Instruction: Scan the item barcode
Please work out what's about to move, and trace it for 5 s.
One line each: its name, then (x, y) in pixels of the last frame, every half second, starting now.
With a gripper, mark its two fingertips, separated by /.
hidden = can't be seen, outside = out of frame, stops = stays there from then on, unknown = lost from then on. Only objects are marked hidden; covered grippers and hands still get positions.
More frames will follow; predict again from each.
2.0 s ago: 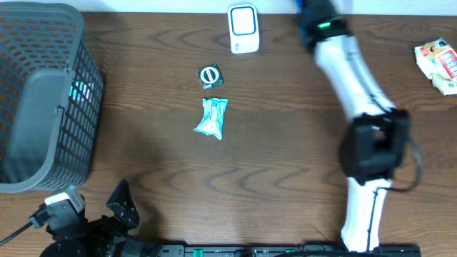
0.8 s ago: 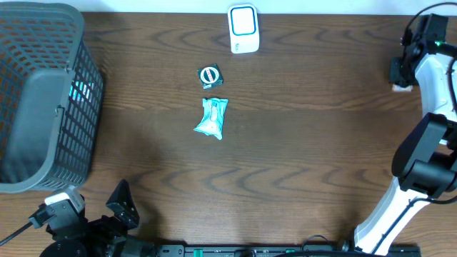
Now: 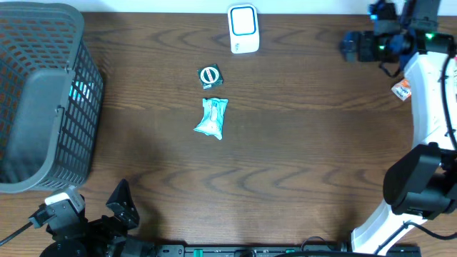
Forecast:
robot's right gripper: (338, 44)/(372, 42) (273, 63)/(299, 55) (248, 80)/(277, 72) (238, 101)/(267, 95) (240, 110)/(269, 106) (237, 122)/(265, 118) (233, 125)/(258, 122) (236, 123)/(261, 121) (235, 118)/(264, 117) (232, 120)/(262, 118) (225, 115)/(254, 111)

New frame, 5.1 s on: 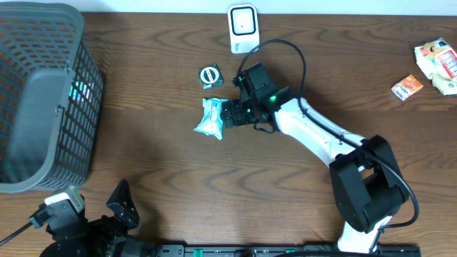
teal wipes packet: (212, 119) (212, 119) (231, 124) (251, 129) (253, 129) hidden hidden hidden hidden (256, 127) (255, 126)
robot's right gripper: (222, 116)/(248, 112) (211, 115)/(233, 114) (228, 125)/(244, 124) (262, 123)/(281, 122) (251, 119)/(276, 116) (244, 121)/(267, 115) (240, 124)/(260, 119) (233, 129)/(252, 123) (233, 130)/(252, 124) (236, 129)/(253, 123) (251, 127)/(255, 125)

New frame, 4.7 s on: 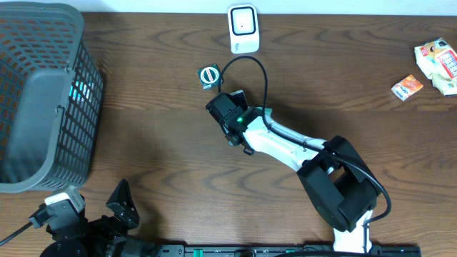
teal wipes packet: (256, 127) (255, 125) (255, 127) (255, 130) (254, 131) (253, 131) (254, 131) (251, 132) (247, 137) (247, 146) (247, 148)
robot's right gripper: (238, 129)/(255, 123) (254, 126)/(254, 126) (251, 118)/(251, 118) (247, 129)/(266, 120) (251, 135)/(273, 124) (254, 134)/(275, 123) (256, 132)/(264, 127) (249, 130)/(249, 130) (254, 137)/(256, 137) (287, 125)/(294, 128) (252, 143)/(268, 135)

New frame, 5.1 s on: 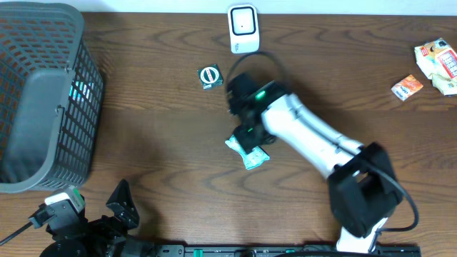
teal wipes packet: (247, 148) (247, 148) (247, 148) (247, 148) (247, 145) (245, 138) (248, 136) (256, 138) (264, 141) (267, 136) (273, 111)
robot's right gripper: (244, 148)/(263, 136) (237, 154)/(254, 141) (236, 157)/(252, 144) (235, 159)/(249, 146) (246, 151)/(246, 151) (233, 134)/(233, 134) (261, 139)/(262, 140) (282, 123)/(295, 128) (260, 140)/(269, 140) (263, 138)/(263, 138) (274, 109)/(274, 109)

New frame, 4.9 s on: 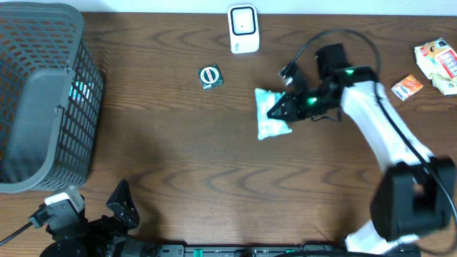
teal wipes packet: (272, 114) (278, 99) (274, 97) (269, 95) (264, 94) hidden hidden hidden hidden (287, 131) (287, 130)
robot's right gripper: (270, 113)/(270, 113) (275, 99)/(275, 99) (270, 93)/(270, 93) (268, 93)/(268, 93) (261, 96)/(261, 96) (262, 95)/(262, 95) (266, 99)/(266, 99) (306, 107)/(306, 107) (286, 128)/(293, 123) (261, 124)/(275, 115) (288, 134)/(300, 128)

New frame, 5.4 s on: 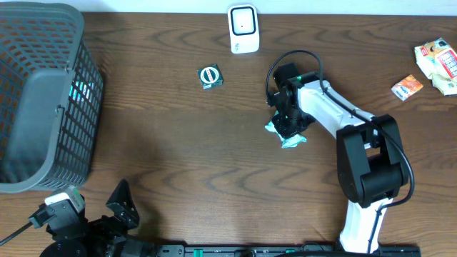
teal wipes packet: (286, 130) (265, 80) (247, 31) (251, 11) (313, 24) (393, 50) (401, 67) stops
robot's right gripper: (288, 134)/(289, 133) (264, 78)/(265, 78) (240, 17)/(241, 17) (249, 11)/(250, 10) (321, 21)/(322, 20) (394, 51)/(425, 57) (331, 38)/(357, 48) (224, 61)/(253, 54) (199, 76)/(228, 61) (200, 81)/(229, 69) (193, 72)/(221, 60)

